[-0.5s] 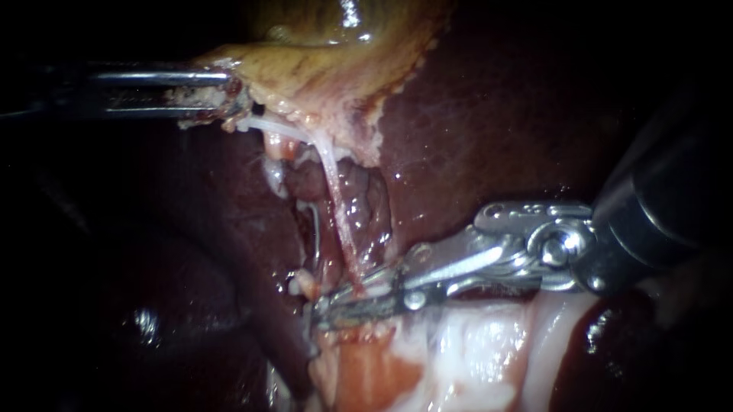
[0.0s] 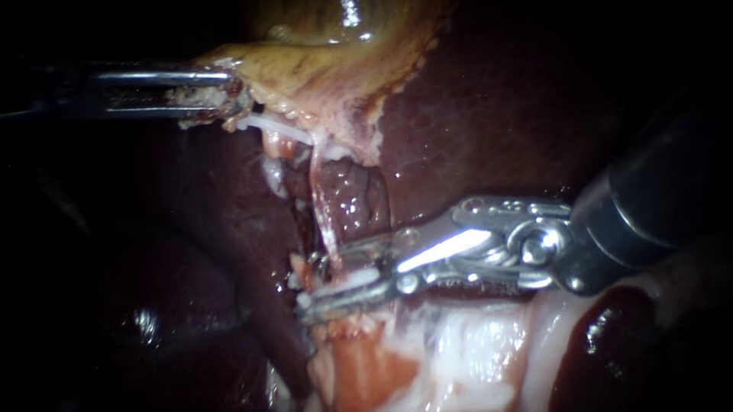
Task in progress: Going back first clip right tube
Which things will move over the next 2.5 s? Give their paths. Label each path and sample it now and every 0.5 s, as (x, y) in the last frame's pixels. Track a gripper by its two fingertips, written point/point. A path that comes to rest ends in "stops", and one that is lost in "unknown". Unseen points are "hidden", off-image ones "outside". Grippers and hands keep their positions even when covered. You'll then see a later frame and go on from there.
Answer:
white surgical clip: (340, 286) (386, 277) (366, 284) (353, 285) (353, 286) (361, 295)
yellow-green gallbladder: (334, 59) (334, 59) (334, 59) (334, 59) (336, 62) (353, 71)
thin pink tube: (323, 206) (355, 199) (342, 207) (341, 209) (341, 212) (360, 224)
left gripper: (238, 82)/(236, 111) (238, 82)/(236, 111) (237, 82)/(235, 111) (236, 84)/(234, 112) (238, 85)/(236, 113) (283, 94)/(281, 121)
right gripper: (300, 272)/(302, 316) (348, 232)/(348, 304) (383, 225)/(383, 299) (407, 205)/(411, 280) (447, 190)/(449, 265) (451, 193)/(454, 268)

